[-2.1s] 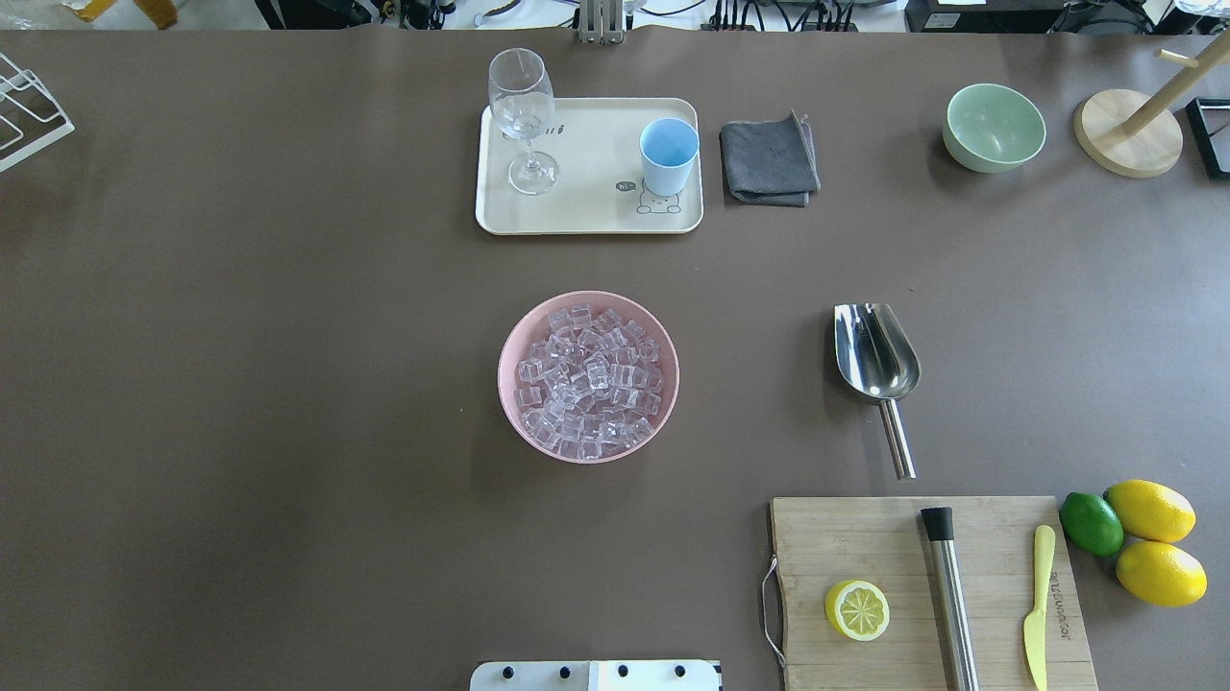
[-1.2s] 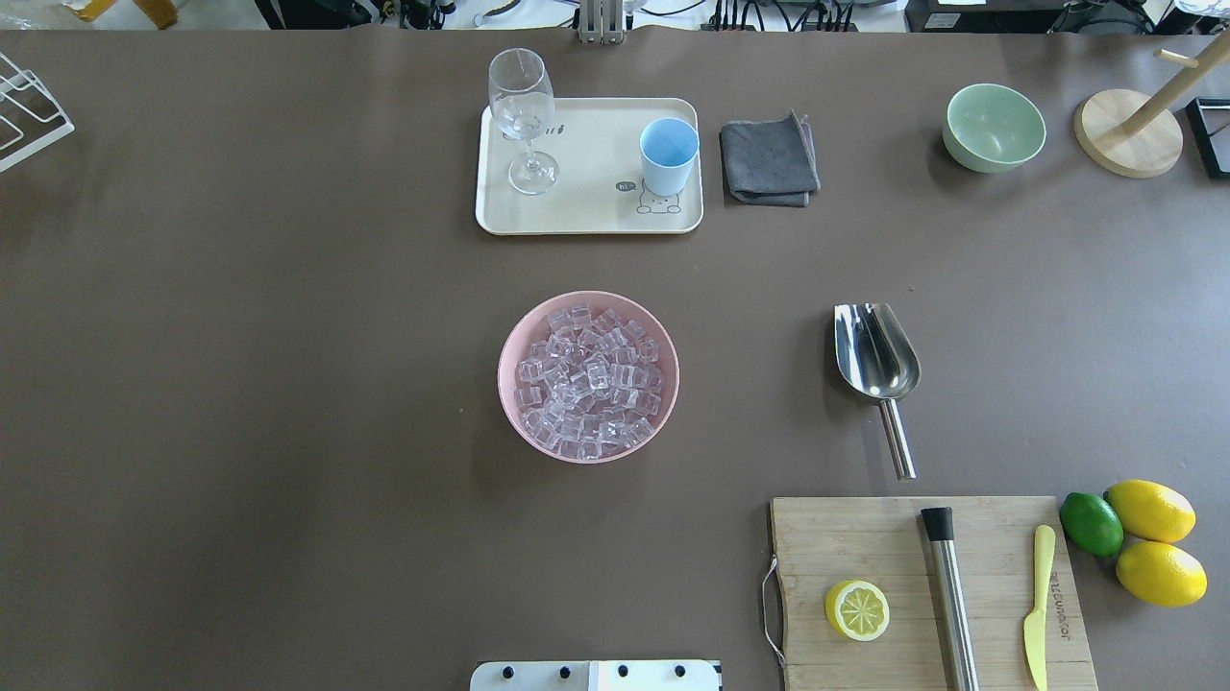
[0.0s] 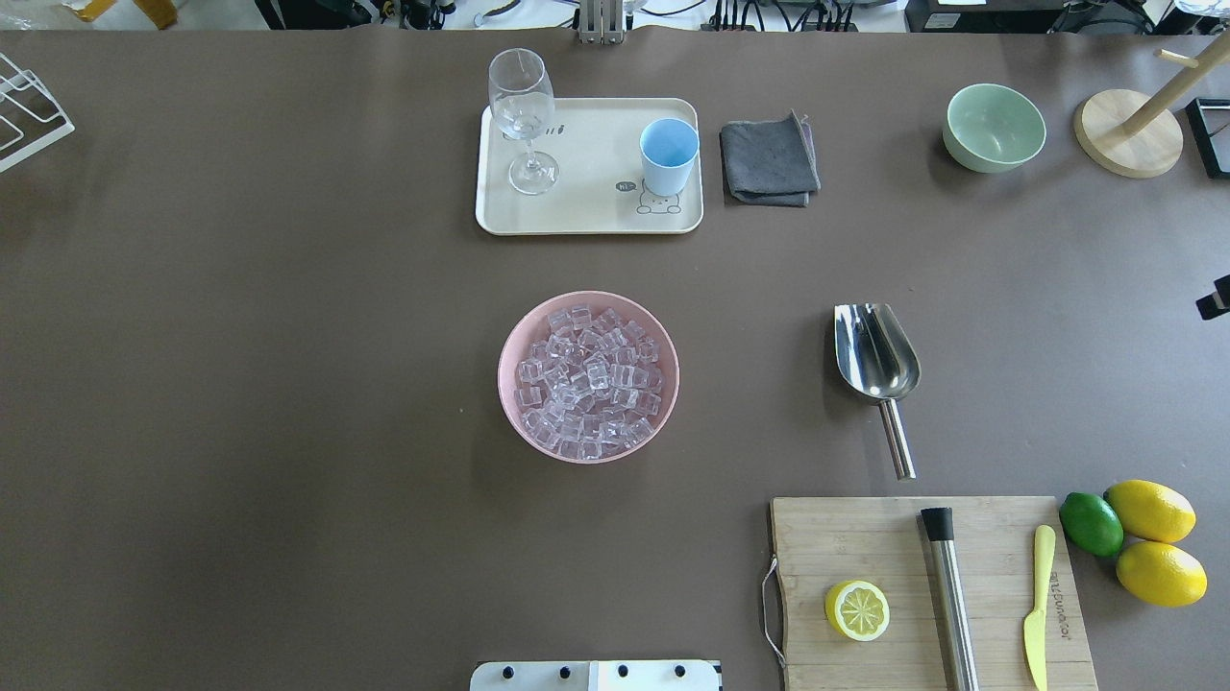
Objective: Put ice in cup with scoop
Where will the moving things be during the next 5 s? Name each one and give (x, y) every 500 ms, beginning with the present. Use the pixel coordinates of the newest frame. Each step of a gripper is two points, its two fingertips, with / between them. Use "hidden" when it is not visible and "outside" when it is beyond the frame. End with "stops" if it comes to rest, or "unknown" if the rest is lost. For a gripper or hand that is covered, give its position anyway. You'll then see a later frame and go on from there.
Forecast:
robot's left gripper: outside outside outside (21, 275)/(60, 321) (117, 281)/(144, 339) (185, 303)/(203, 366) (264, 316)/(273, 384) (330, 351)/(331, 420) (364, 375)/(362, 446) (387, 386)/(385, 459) (399, 403)/(398, 475)
robot's right gripper: (1203, 313)/outside (1059, 312)/(1134, 305) (1001, 342)/(1078, 343) (893, 381)/(967, 377) (840, 417)/(913, 410) (825, 447)/(898, 439) (853, 463)/(924, 453) (866, 465)/(937, 461) (860, 460)/(922, 459) (867, 463)/(921, 463) (871, 464)/(918, 464)

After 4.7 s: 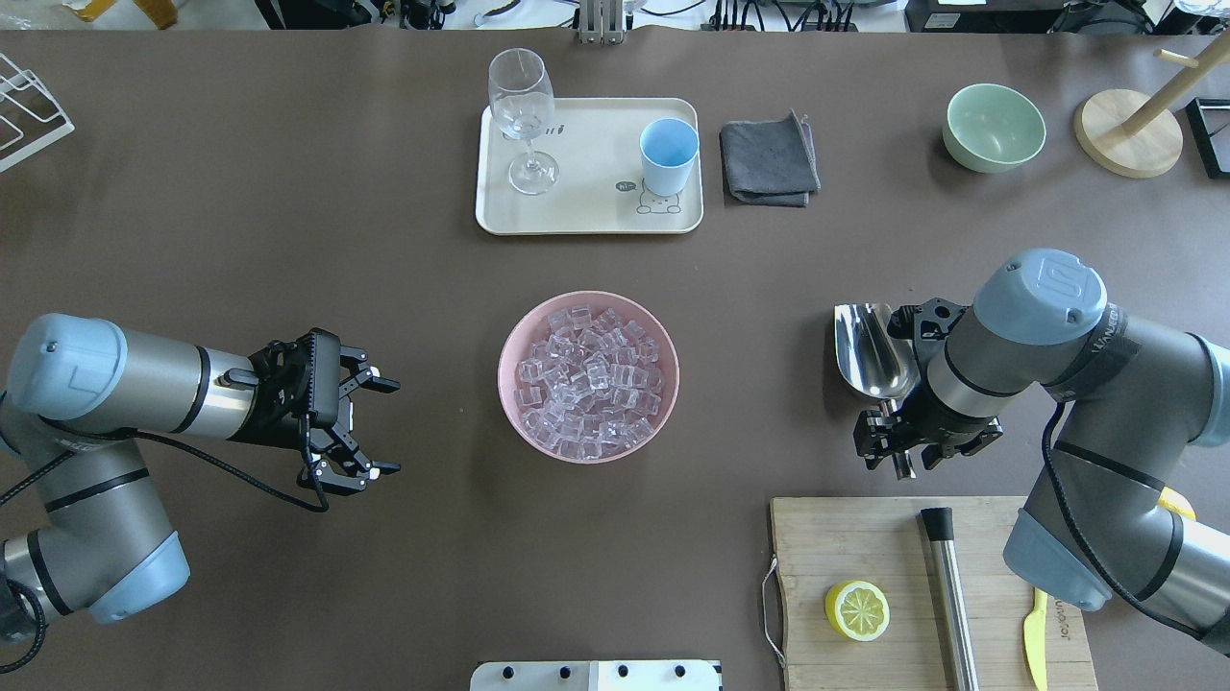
metal ice scoop: (880, 372) (881, 372) (882, 371) (884, 368) (908, 323) (932, 278) hidden hidden hidden hidden hidden
robot's left gripper: (392, 393)/(391, 466) (402, 403)/(401, 475) (419, 416)/(419, 489) (439, 411)/(440, 485) (440, 405)/(444, 479) (450, 391)/(457, 462) (458, 388)/(465, 459) stops
robot's right gripper: (867, 463)/(921, 463) (878, 465)/(910, 464) (881, 465)/(898, 465) (887, 464)/(904, 463) (948, 401)/(964, 394) (1000, 366)/(1013, 354) (982, 371)/(994, 357) (932, 434)/(945, 417) (842, 456)/(857, 437) (823, 481)/(837, 461) (808, 474)/(820, 454)

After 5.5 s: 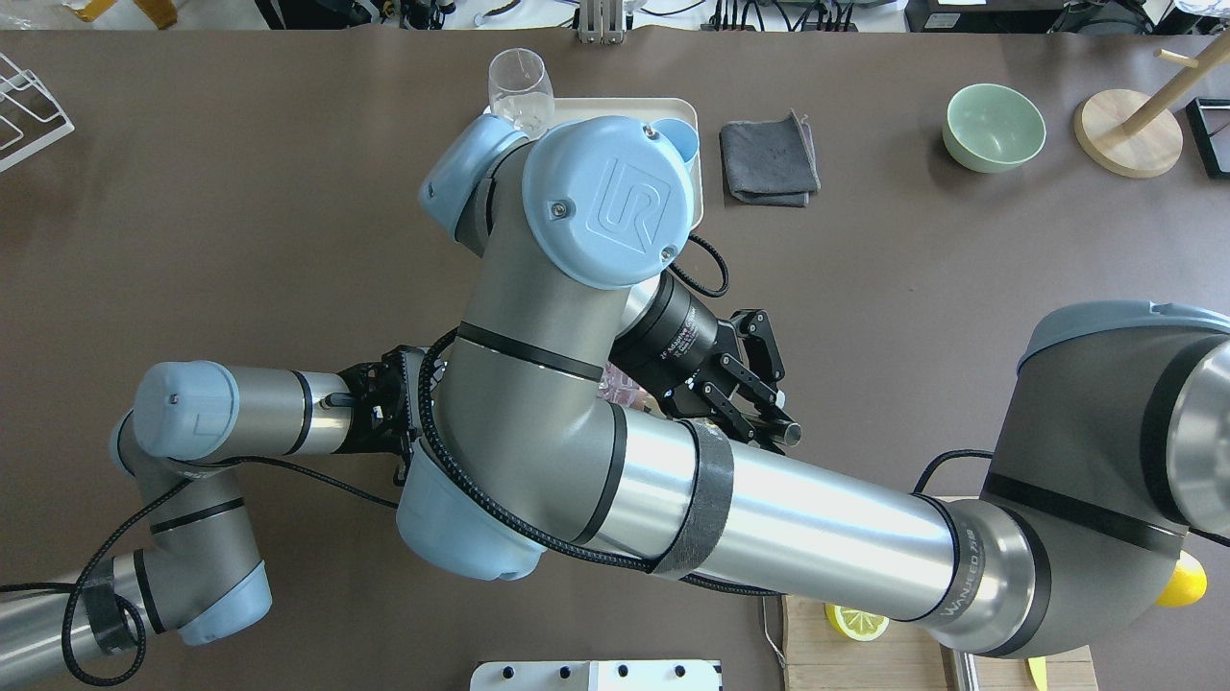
metal ice scoop: (680, 390) (672, 386) (665, 385) (652, 386) (646, 391) (647, 394) (647, 398) (642, 401) (633, 404) stops
robot's right gripper: (778, 456)/(790, 435) (773, 445)/(784, 424) (766, 441)/(776, 421) (749, 436)/(759, 417) (731, 440)/(741, 422) (728, 437)/(736, 418) (746, 438)/(753, 420) (751, 441)/(757, 423) (742, 439)/(747, 420) (737, 439)/(742, 421) (748, 442)/(752, 424)

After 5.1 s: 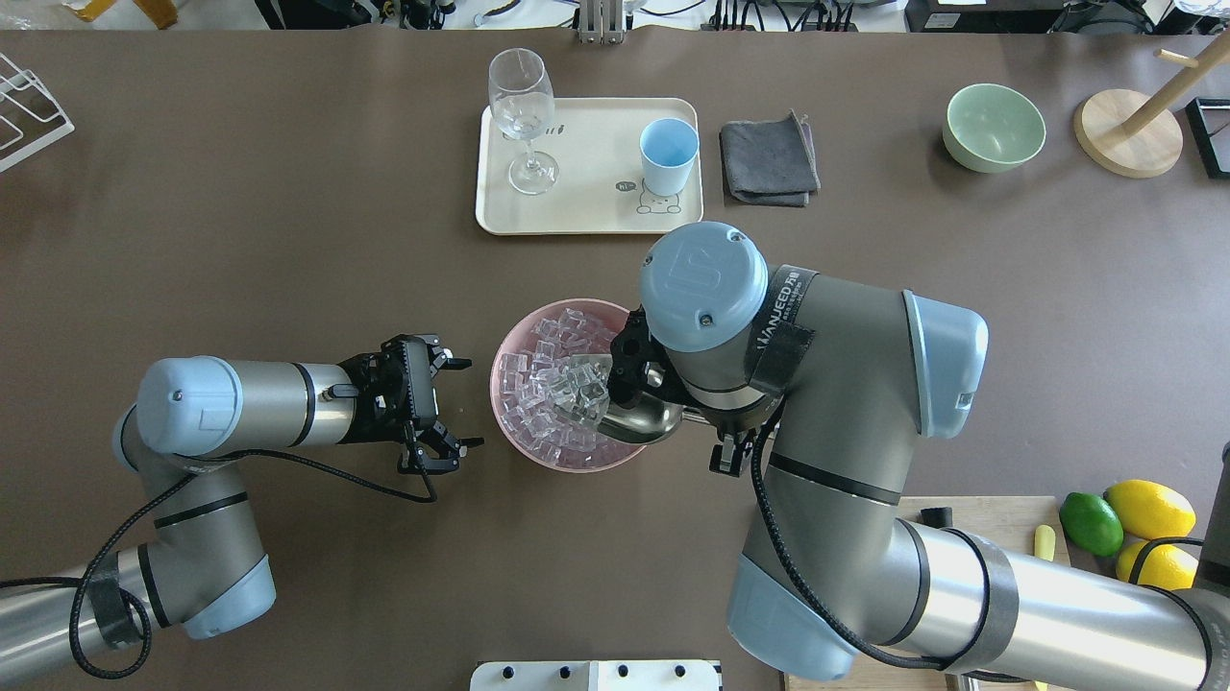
metal ice scoop: (632, 405) (635, 407) (642, 407) (687, 344) (732, 281) (757, 261) (772, 256) (765, 271) (738, 239) (705, 202) (680, 177)
small batch of clear ice cubes: (578, 390) (577, 395) (580, 389) (638, 312) (695, 235) (737, 221) (761, 223) (751, 237) (724, 208) (691, 172) (669, 150)
robot's left gripper: (463, 371)/(473, 440) (463, 371)/(473, 440) (463, 371)/(473, 441) (461, 369)/(471, 439) (443, 352)/(454, 422) (382, 316)/(394, 386) (307, 291)/(324, 362) (197, 265)/(226, 331) (55, 260)/(100, 314) outside outside
robot's right gripper: (748, 442)/(752, 424) (748, 447)/(752, 428) (747, 458)/(751, 439) (760, 424)/(768, 407) (787, 381)/(803, 372) (785, 360)/(803, 355) (783, 362)/(802, 360) (777, 376)/(795, 374) (747, 344)/(766, 343) (706, 274)/(726, 276) (669, 246)/(689, 249)

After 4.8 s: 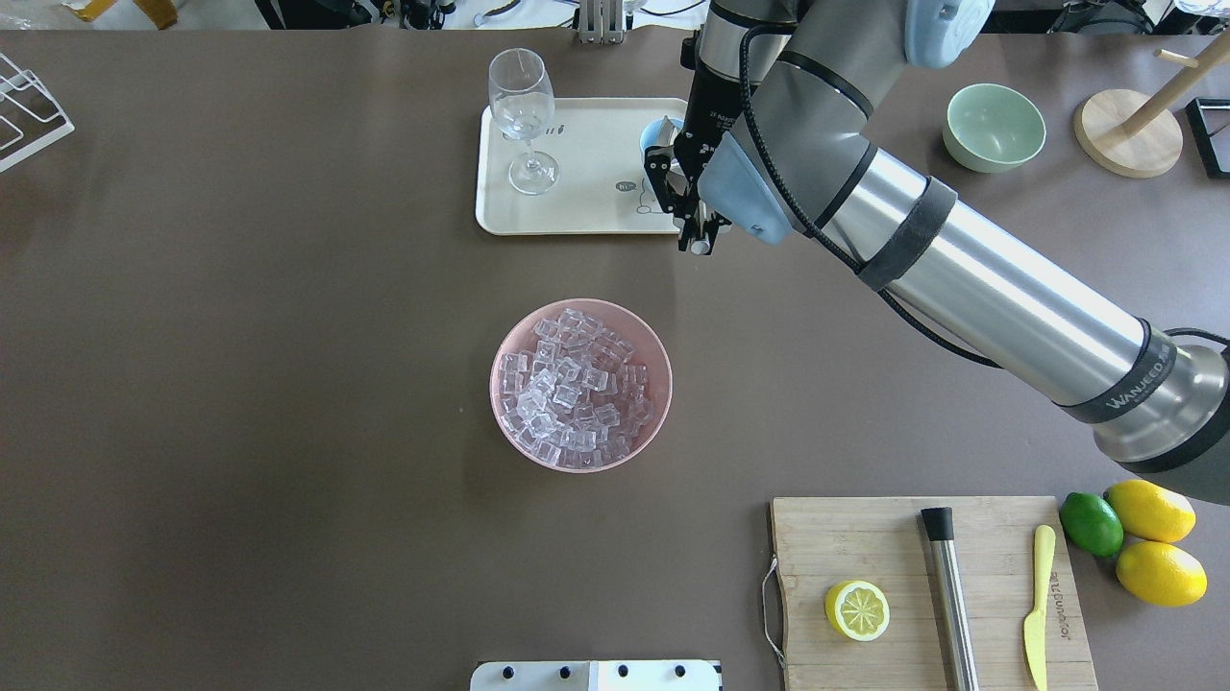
metal ice scoop: (684, 180) (680, 170) (679, 159) (675, 154) (678, 157) (741, 199) (833, 269) (874, 330) (897, 360) stops
robot's right gripper: (683, 249)/(703, 252) (656, 245)/(675, 249) (657, 223)/(676, 229) (650, 217)/(669, 224) (654, 222)/(673, 228) (738, 269)/(757, 273) (841, 364)/(861, 365) (892, 432)/(911, 431) (909, 455)/(927, 453) stops

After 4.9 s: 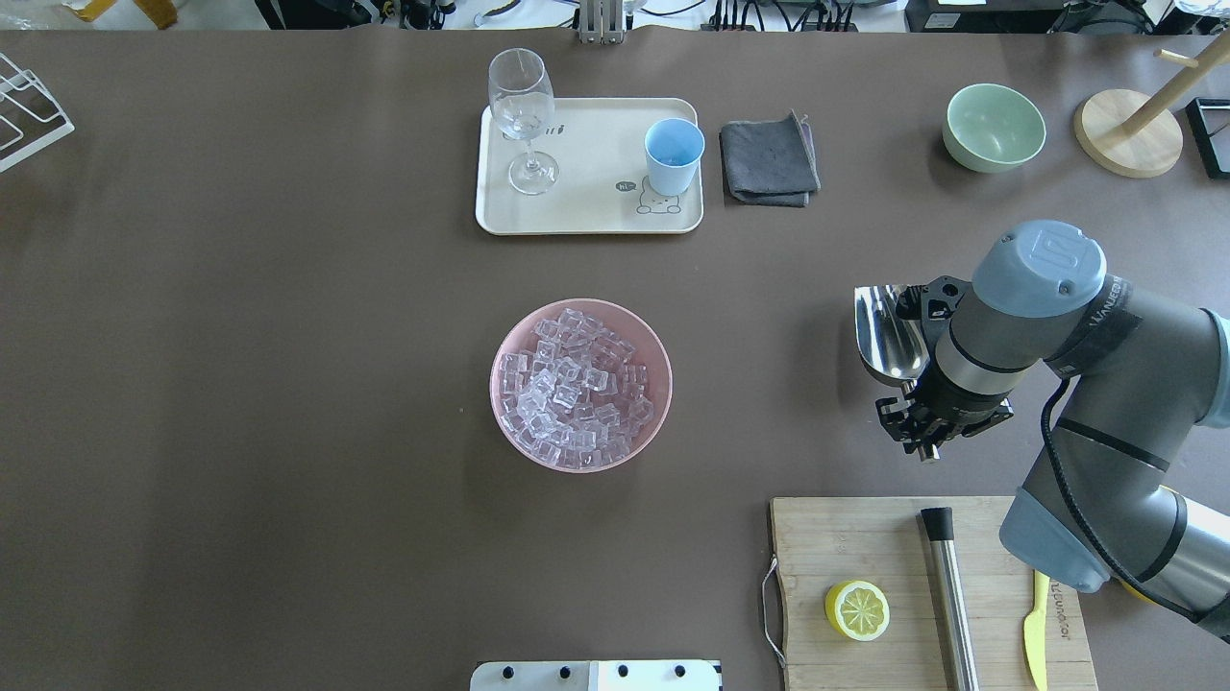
robot's right gripper: (906, 447)/(923, 446) (901, 445)/(919, 443) (885, 440)/(903, 439) (861, 437)/(924, 434) (857, 436)/(929, 433) (858, 429)/(931, 426) (888, 412)/(963, 405) (1003, 396)/(1080, 385) (1182, 361)/outside outside outside

